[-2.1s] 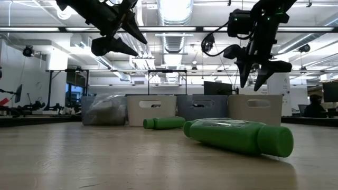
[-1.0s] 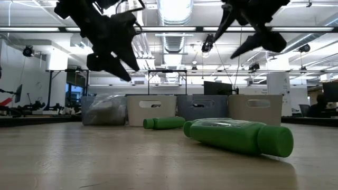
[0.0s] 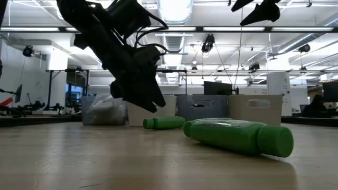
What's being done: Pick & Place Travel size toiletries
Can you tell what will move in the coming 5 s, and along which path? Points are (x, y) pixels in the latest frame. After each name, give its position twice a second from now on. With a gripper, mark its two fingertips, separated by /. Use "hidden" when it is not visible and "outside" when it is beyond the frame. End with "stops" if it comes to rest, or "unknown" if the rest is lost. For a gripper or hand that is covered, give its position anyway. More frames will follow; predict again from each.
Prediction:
small green bottle: (164, 123) (164, 123) (165, 123) (166, 123) (169, 123) (172, 123) (173, 123) (176, 110) (186, 72) (198, 67) (199, 63)
robot's left gripper: (156, 109)/(164, 104) (154, 111)/(163, 108) (151, 125)/(159, 126) (152, 127)/(160, 128) (159, 123)/(167, 122) (161, 117)/(173, 115) (172, 126)/(186, 124) (176, 113)/(183, 111) (185, 64)/(193, 57) (194, 80)/(202, 74) (191, 70)/(198, 65)
robot's right gripper: (232, 12)/(240, 25) (245, 27)/(249, 34) (240, 25)/(245, 31) (234, 34)/(240, 39) (234, 39)/(239, 43) (239, 42)/(244, 46) (239, 43)/(245, 46) (241, 43)/(247, 47) (244, 28)/(252, 34) (247, 25)/(255, 31) (248, 27)/(257, 34)

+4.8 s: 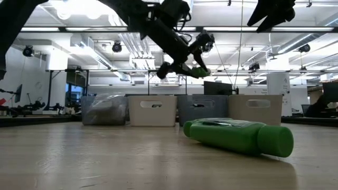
small green bottle: (201, 72) (198, 49) (195, 37) (195, 33) (195, 30) (195, 31) (195, 31) (195, 33) (202, 74) (204, 99) (204, 108)
robot's left gripper: (198, 74)/(205, 69) (185, 65)/(192, 61) (190, 40)/(196, 36) (192, 35)/(197, 33) (193, 31)/(198, 29) (191, 33)/(197, 31) (191, 33)/(197, 31) (191, 35)/(198, 32) (157, 55)/(166, 53) (149, 57)/(158, 55) (143, 61)/(153, 59)
robot's right gripper: (249, 26)/(257, 32) (246, 26)/(256, 34) (238, 20)/(251, 36) (207, 13)/(216, 36) (196, 18)/(205, 43) (196, 18)/(202, 39) (196, 25)/(200, 38) (197, 29)/(199, 36) (202, 64)/(206, 68) (201, 91)/(205, 94) (195, 86)/(202, 89)

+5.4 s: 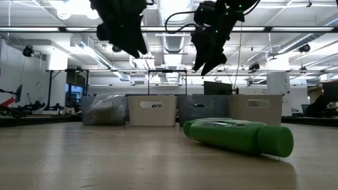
robot's left gripper: (139, 55)/(147, 52) (121, 53)/(126, 46) (108, 39)/(106, 30) (99, 70)/(100, 63) (90, 68)/(90, 62) (88, 51)/(88, 43) (88, 53)/(88, 45) (88, 55)/(87, 47) (88, 55)/(86, 47) (85, 47)/(79, 42) (82, 48)/(73, 41)
robot's right gripper: (196, 71)/(203, 75) (197, 62)/(206, 69) (194, 48)/(198, 62) (183, 38)/(188, 52) (176, 29)/(180, 43) outside/(178, 18) outside/(198, 13) (197, 0)/(198, 26) (179, 24)/(188, 44) (175, 22)/(189, 46) (174, 17)/(191, 47)

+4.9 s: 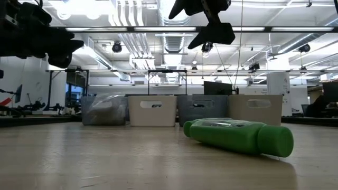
small green bottle: (210, 128) (210, 128) (210, 128) (210, 128) (210, 128) (210, 126) (207, 116) (202, 101) (199, 92) hidden hidden
robot's right gripper: (174, 19)/(191, 47) (188, 27)/(188, 44) (224, 57)/(196, 59) (235, 100)/(199, 97) (238, 130)/(203, 120) (228, 136)/(210, 130) (206, 91)/(205, 92) (187, 74)/(195, 78) (190, 92)/(203, 96) (178, 65)/(195, 74) (171, 32)/(193, 56)

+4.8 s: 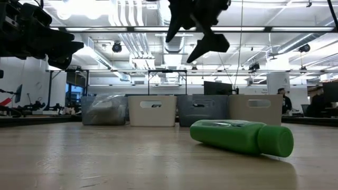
small green bottle: (241, 138) (241, 138) (241, 138) (241, 138) (241, 138) (241, 138) (241, 138) (241, 138) (241, 138) (239, 137) (235, 136)
robot's right gripper: (170, 43)/(189, 61) (177, 17)/(200, 46) (182, 10)/(205, 39) (182, 9)/(205, 39) (180, 7)/(206, 42) (190, 23)/(215, 53) (202, 47)/(228, 73) (220, 81)/(247, 99) (211, 66)/(241, 99) (206, 103)/(242, 124) (194, 139)/(226, 142)

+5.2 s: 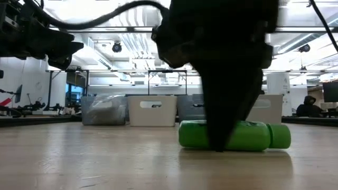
small green bottle: (234, 136) (222, 110) (210, 85) (199, 60) (203, 66) (203, 103) hidden hidden hidden hidden hidden
robot's right gripper: (208, 146)/(222, 142) (233, 155)/(222, 145) (236, 140)/(232, 136) (194, 66)/(202, 69) (198, 69)/(205, 70) (199, 98)/(211, 98) (196, 82)/(211, 84) (190, 50)/(205, 56) (196, 12)/(206, 28) outside/(213, 20) outside/(238, 1)

